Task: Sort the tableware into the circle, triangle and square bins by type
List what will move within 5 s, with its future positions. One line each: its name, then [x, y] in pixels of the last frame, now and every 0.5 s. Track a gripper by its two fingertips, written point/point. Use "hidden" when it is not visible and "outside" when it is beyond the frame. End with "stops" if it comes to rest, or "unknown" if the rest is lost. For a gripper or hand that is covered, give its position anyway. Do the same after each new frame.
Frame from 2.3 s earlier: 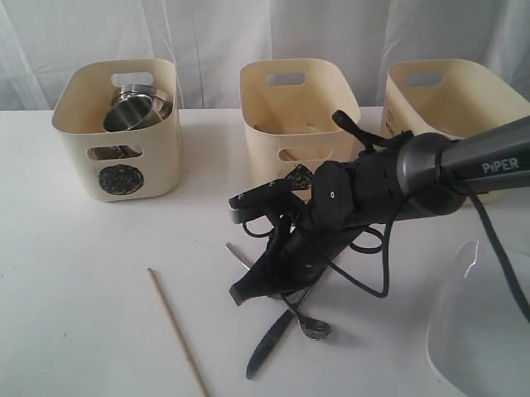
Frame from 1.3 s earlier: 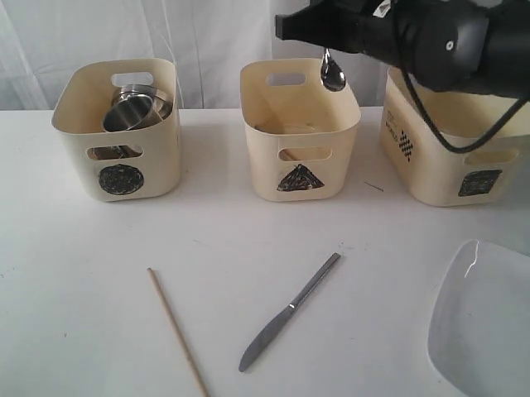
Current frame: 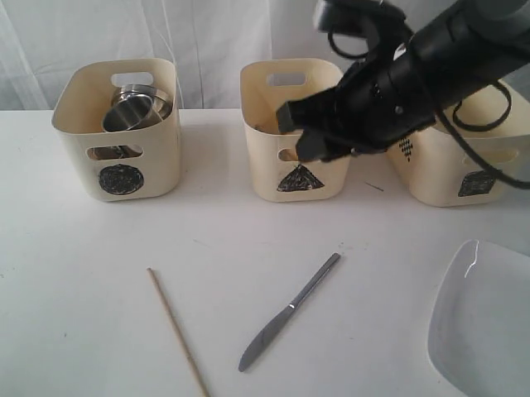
wooden chopstick: [179, 334] [179, 334] [179, 334] [184, 343] [238, 167] [287, 91] [282, 102] [288, 127] stops
robot's right gripper: [297, 140]/[319, 140] [158, 303]/[168, 297] [169, 336]/[184, 323] [174, 344]/[177, 341] [231, 166]/[234, 163] outside [284, 72]/[306, 66] [326, 186]/[351, 181] [339, 296]/[366, 294] [313, 278]/[341, 284] [227, 306]/[247, 289]

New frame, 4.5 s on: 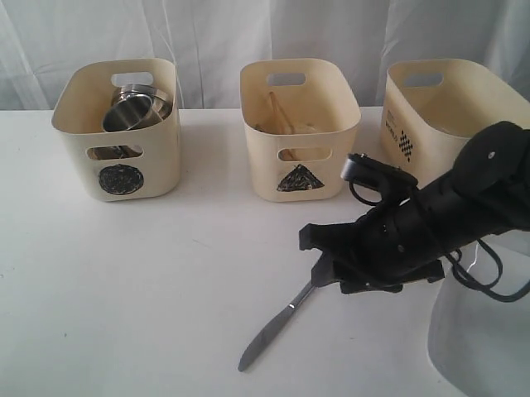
metal table knife: [288, 313] [288, 313] [288, 313] [288, 313] [288, 313] [288, 313] [289, 312] [291, 312] [293, 313] [295, 309] [296, 300]
robot's right gripper: [313, 278]/[341, 284] [227, 306]/[247, 289] [181, 228]/[201, 215] [292, 265]/[285, 223] [308, 294]/[298, 256] [311, 300]/[300, 265] [316, 312]/[307, 277] [316, 334]/[314, 303] [334, 338]/[333, 308] [332, 327]/[330, 313] [329, 328]/[331, 318]

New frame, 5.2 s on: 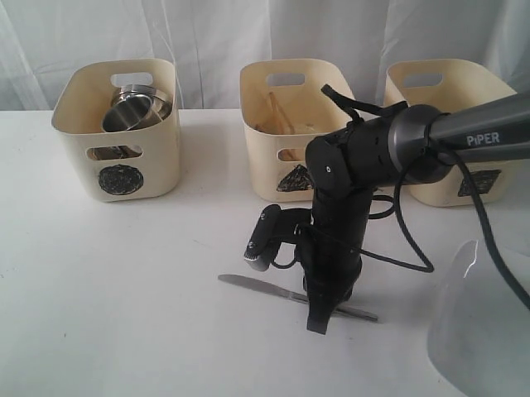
wooden chopstick: [288, 127] [288, 127] [288, 127] [288, 127] [288, 127] [288, 127] [284, 129] [279, 132] stops
metal table knife: [296, 297] [283, 291] [267, 280] [264, 227] [278, 58] [307, 45] [303, 78] [291, 122] [283, 149] stops
robot's right gripper: [328, 325]/[329, 316] [310, 321]/[313, 312] [291, 300]/[295, 292] [284, 286]/[289, 278] [299, 34]/[309, 28] [316, 49]/[325, 45] [311, 84]/[321, 79] [308, 78]/[325, 70] [358, 129]/[377, 121] outside outside

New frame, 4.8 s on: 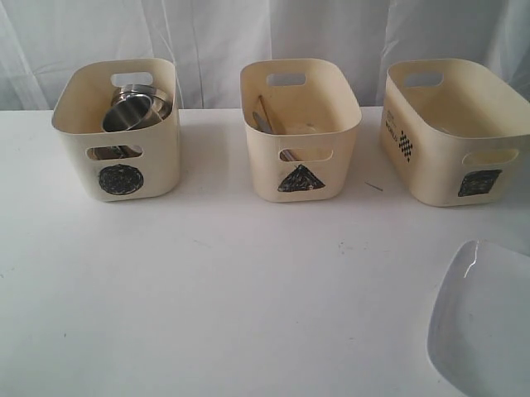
white square plate: [523, 331] [523, 331] [523, 331] [516, 333] [499, 337] [498, 338] [470, 328] [405, 320] [377, 318] [354, 312] [335, 285]
robot's right gripper: outside outside outside outside outside outside [511, 293]/[526, 288] [489, 292]/[496, 291] [469, 272]/[472, 271] [434, 259]/[436, 259] [419, 228]/[420, 229]

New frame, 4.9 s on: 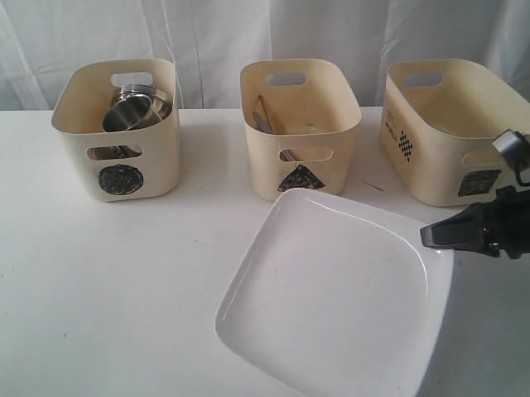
white square plate: [337, 294] [328, 246] [338, 159] [446, 30] [482, 40] [495, 80] [485, 103] [483, 108] stops
robot's right gripper: [422, 237]/[424, 238] [421, 196]/[423, 197] [437, 122]/[439, 124] outside outside outside outside outside outside outside [518, 191]/[518, 191]

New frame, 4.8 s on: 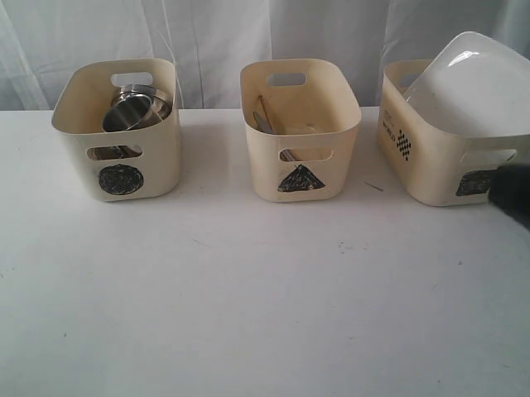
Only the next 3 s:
robot's right gripper: [502, 181]/[502, 181] outside outside outside stops

